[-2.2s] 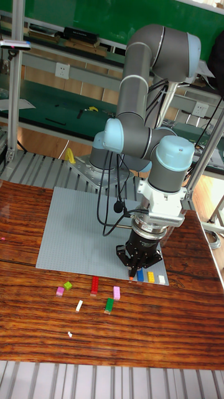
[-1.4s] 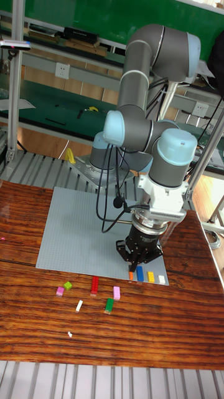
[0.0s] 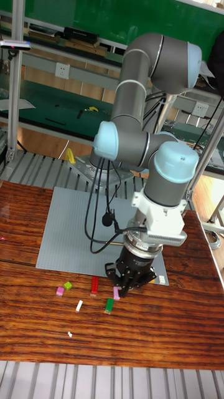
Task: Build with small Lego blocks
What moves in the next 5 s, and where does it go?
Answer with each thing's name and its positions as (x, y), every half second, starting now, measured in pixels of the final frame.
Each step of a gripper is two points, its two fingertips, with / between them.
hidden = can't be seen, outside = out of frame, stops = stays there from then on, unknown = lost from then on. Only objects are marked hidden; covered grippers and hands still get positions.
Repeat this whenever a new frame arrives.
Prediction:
black two-finger gripper: (120, 297)/(124, 297) (113, 295)/(126, 296) (106, 293)/(128, 294) (107, 293)/(127, 295) (107, 293)/(126, 296) (108, 294)/(124, 296) (109, 294)/(123, 296) (109, 294)/(123, 296) (109, 294)/(122, 295) stops

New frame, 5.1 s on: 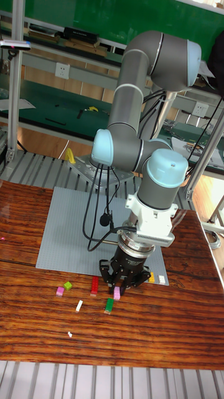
light pink rectangular Lego brick: (117, 293) (116, 293) (117, 292) (119, 289) (121, 281) (123, 275) (123, 272) stops
black two-finger gripper: (111, 293)/(121, 295) (112, 294)/(121, 295) (112, 293)/(120, 295) (114, 290)/(122, 292) (117, 283)/(126, 284) (119, 277)/(127, 278) (118, 273)/(126, 275) stops

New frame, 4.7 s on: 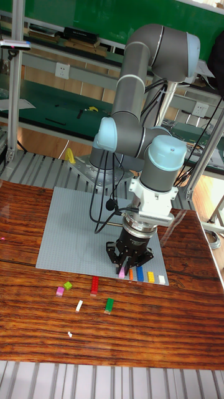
black two-finger gripper: (118, 274)/(126, 275) (118, 274)/(126, 275) (118, 274)/(126, 276) (117, 273)/(128, 274) (115, 271)/(131, 272) (115, 270)/(131, 271) (118, 271)/(128, 271) (121, 271)/(124, 272) (121, 270)/(124, 270) (121, 268)/(124, 269) (123, 274)/(126, 274)

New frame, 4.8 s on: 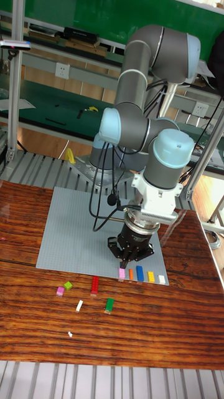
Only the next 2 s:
black two-finger gripper: (121, 268)/(124, 268) (125, 283)/(128, 284) (129, 298)/(133, 299) stops

